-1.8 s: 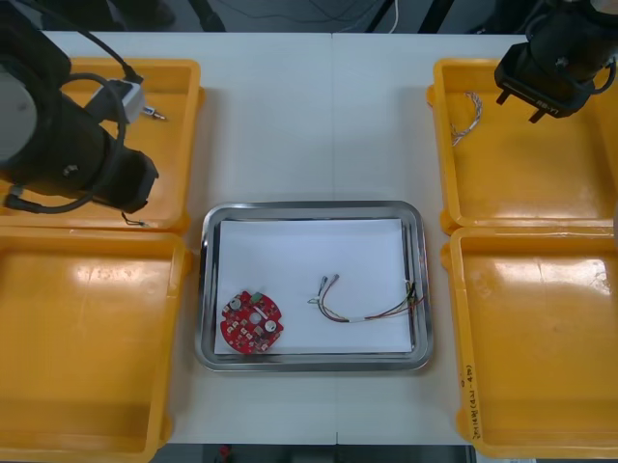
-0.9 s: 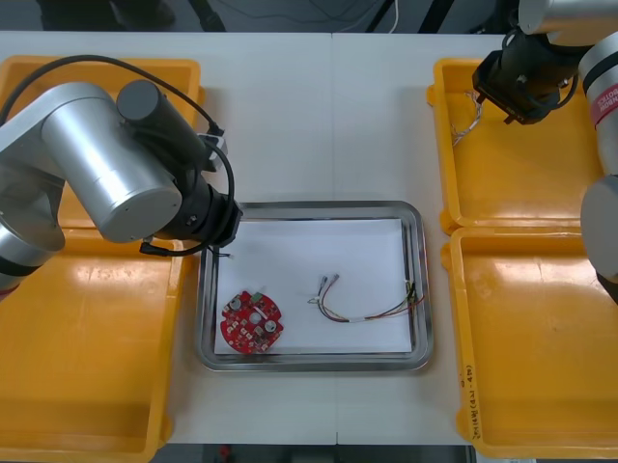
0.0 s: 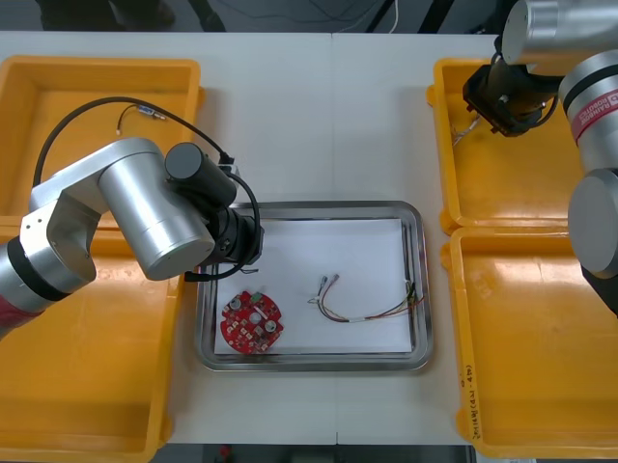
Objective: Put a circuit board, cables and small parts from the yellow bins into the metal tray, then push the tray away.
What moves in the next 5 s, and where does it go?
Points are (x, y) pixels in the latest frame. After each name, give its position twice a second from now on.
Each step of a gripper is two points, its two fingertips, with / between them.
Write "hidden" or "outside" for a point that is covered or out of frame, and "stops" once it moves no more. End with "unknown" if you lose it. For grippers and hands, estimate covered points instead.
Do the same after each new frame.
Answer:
white and black twisted cable: (469, 118) (469, 118) (470, 119) (471, 122) (474, 126) (480, 130) (500, 129) (530, 117) (562, 101) (559, 95) (530, 100)
robot's left gripper: (244, 248)/(234, 248) (255, 246)/(226, 246) (251, 245)/(219, 244) (212, 195)/(177, 199) (163, 162)/(130, 163) (123, 141)/(91, 139) (122, 122)/(93, 124) (117, 105)/(89, 106) (121, 107)/(94, 106) (128, 119)/(102, 118) (137, 113)/(111, 112)
robot's right gripper: (471, 112)/(490, 131) (464, 118)/(482, 138) (462, 122)/(480, 142) (471, 135)/(472, 135) (475, 143)/(476, 143) (484, 137)/(485, 138) (508, 135)/(509, 135) (540, 118)/(541, 118) (579, 99)/(579, 99) (572, 90)/(572, 90) (540, 92)/(541, 92)

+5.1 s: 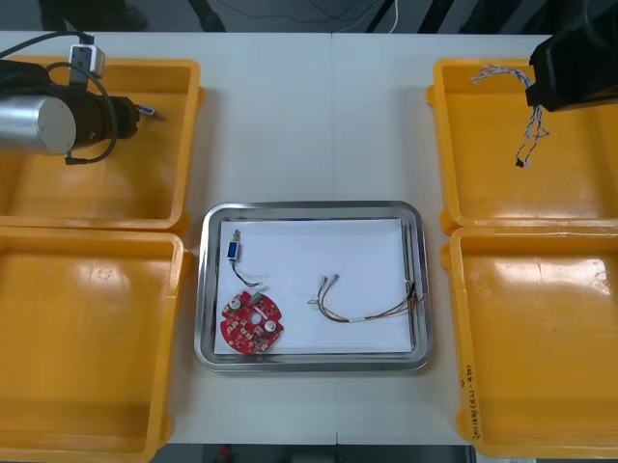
small blue solenoid with wire: (144, 112) (144, 112) (148, 112) (146, 115) (138, 126) (125, 146) (117, 160) (116, 161) (118, 166) stops
white and black twisted cable: (523, 101) (456, 165) (435, 205) (405, 231) (376, 241) (358, 243) (354, 246) stops
robot's left gripper: (139, 116)/(114, 114) (141, 127)/(116, 125) (130, 126)/(129, 126) (129, 136)/(129, 136) (113, 141)/(112, 141) (92, 166)/(92, 165) (87, 175)/(87, 175) (100, 179)/(76, 172) (96, 184)/(73, 176) (90, 168)/(67, 158) (96, 152)/(72, 140)
robot's right gripper: (531, 100)/(532, 100) (467, 159)/(467, 159) (440, 197)/(440, 196) (408, 220)/(408, 219) (374, 233)/(374, 232) (358, 230)/(358, 229) (349, 236)/(349, 235) (349, 238)/(350, 236) (347, 250)/(356, 221) (368, 263)/(377, 231) (391, 221)/(407, 188)

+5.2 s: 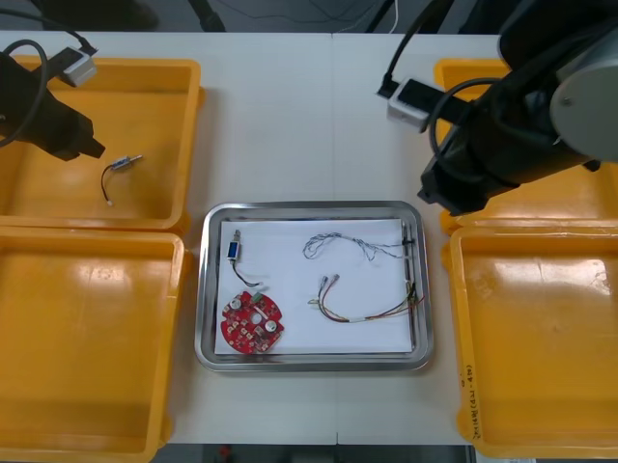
small blue solenoid with wire: (119, 168) (119, 168) (119, 168) (120, 169) (118, 168) (112, 165) (106, 155) (110, 147) (138, 155) (188, 174) (223, 206)
robot's left gripper: (103, 154)/(80, 141) (116, 164)/(98, 146) (128, 166)/(111, 147) (137, 176)/(121, 156) (131, 168)/(126, 162) (129, 174)/(123, 168) (114, 156)/(108, 149) (119, 145)/(112, 139) (149, 157)/(141, 150) (193, 170)/(183, 166) (238, 210)/(227, 210)
robot's right gripper: (424, 196)/(443, 166) (519, 183)/(551, 164) (585, 204)/outside (610, 243)/outside (612, 238)/outside (610, 238)/outside (599, 240)/outside stops

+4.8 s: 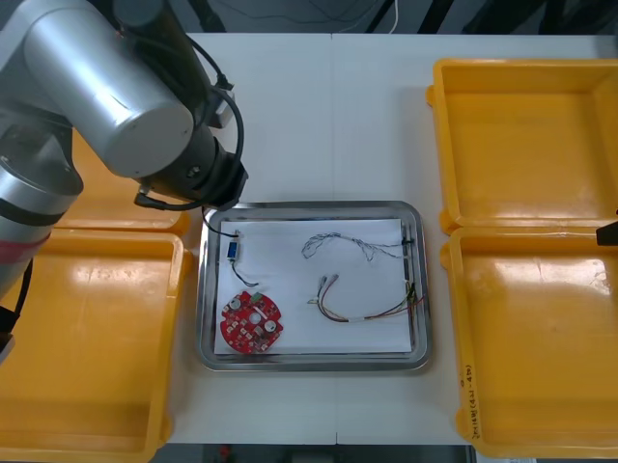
small blue solenoid with wire: (215, 197) (235, 220) (255, 242) (262, 252) stops
robot's left gripper: (221, 196)/(210, 194) (262, 230)/(251, 228) (268, 246)/(258, 244) (279, 246)/(250, 241) (286, 244)/(256, 239) (240, 204)/(207, 206) (150, 176)/(115, 174) (79, 171)/(42, 173) (45, 203)/(7, 206) (31, 230)/outside (19, 244)/outside
robot's right gripper: (598, 239)/outside (599, 238)/outside (600, 238)/outside (600, 238)/outside (600, 238)/outside (600, 238)/outside (586, 238)/outside (496, 254)/(525, 230) (428, 287)/(448, 252) (377, 297)/(383, 256) (329, 327)/(328, 288)

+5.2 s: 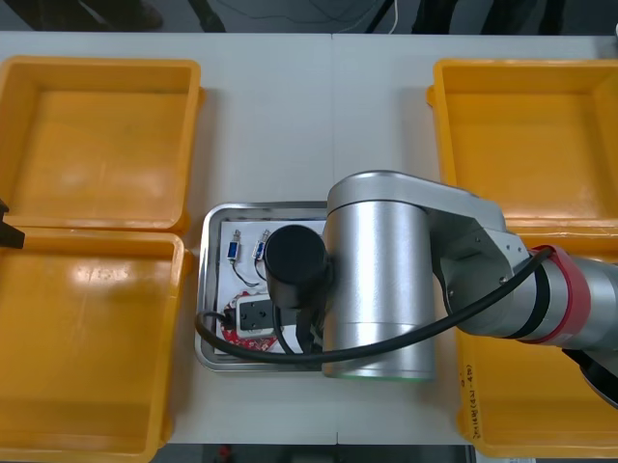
small blue solenoid with wire: (235, 254) (235, 254) (235, 254) (235, 254) (235, 254) (235, 254) (235, 254) (234, 253) (234, 248) (234, 241) (232, 216)
small blue solenoid with wire: (262, 254) (262, 254) (262, 254) (262, 254) (262, 254) (262, 254) (262, 254) (261, 253) (261, 248) (261, 240) (258, 214)
white and black twisted cable: hidden hidden (353, 246) (353, 246) (353, 246) (353, 246) (353, 246) (353, 244) (352, 238) (351, 230) (347, 203)
metal tray with white liner: (314, 286) (314, 286) (314, 286) (314, 286) (314, 286) (314, 286) (314, 286) (313, 284) (313, 278) (313, 269) (310, 238)
round red circuit board: (251, 322) (251, 322) (251, 322) (251, 322) (251, 322) (251, 322) (251, 322) (251, 322) (252, 316) (253, 308) (251, 279)
multicoloured wire harness: hidden (365, 305) hidden (365, 305) (365, 305) (365, 305) (365, 305) (364, 303) (364, 296) (363, 287) (360, 255)
robot's right gripper: (327, 341)/(323, 302) (308, 359)/(307, 322) (312, 385)/(308, 349) (311, 391)/(309, 355) (303, 387)/(301, 352) (300, 386)/(299, 351) (308, 383)/(306, 349) (307, 374)/(307, 355) (308, 366)/(307, 354) (309, 351)/(308, 340) (308, 316)/(307, 307)

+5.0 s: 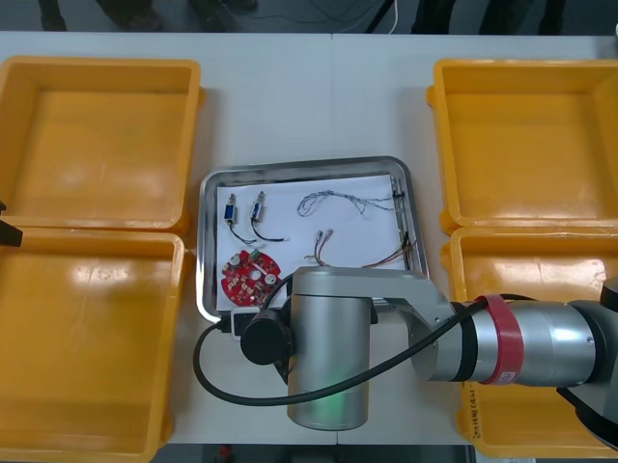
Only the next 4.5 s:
small blue solenoid with wire: (232, 216) (237, 192) (235, 166) (232, 147) (236, 135) (234, 115) (239, 106) (238, 102) (237, 94) (235, 91)
small blue solenoid with wire: (258, 214) (262, 191) (261, 167) (257, 148) (260, 136) (258, 117) (264, 108) (263, 104) (260, 95) (259, 93)
white and black twisted cable: (347, 203) (350, 181) (347, 161) (341, 144) (343, 131) (340, 115) (345, 107) (344, 103) (341, 96) (339, 92)
metal tray with white liner: (310, 238) (313, 215) (308, 190) (303, 171) (304, 157) (302, 139) (305, 129) (305, 125) (302, 116) (302, 112)
round red circuit board: (251, 279) (254, 252) (249, 225) (244, 204) (247, 189) (243, 169) (249, 158) (248, 154) (244, 144) (245, 141)
multicoloured wire harness: (360, 255) (362, 231) (355, 209) (348, 190) (350, 176) (345, 159) (350, 150) (349, 146) (345, 137) (344, 131)
robot's right gripper: (308, 316)/(307, 307) (310, 292)/(310, 283) (298, 264)/(298, 256) (291, 242)/(292, 234) (295, 227)/(295, 220) (287, 206)/(287, 199) (292, 195)/(292, 188) (289, 190)/(290, 183) (284, 179)/(284, 173) (284, 172)/(285, 166)

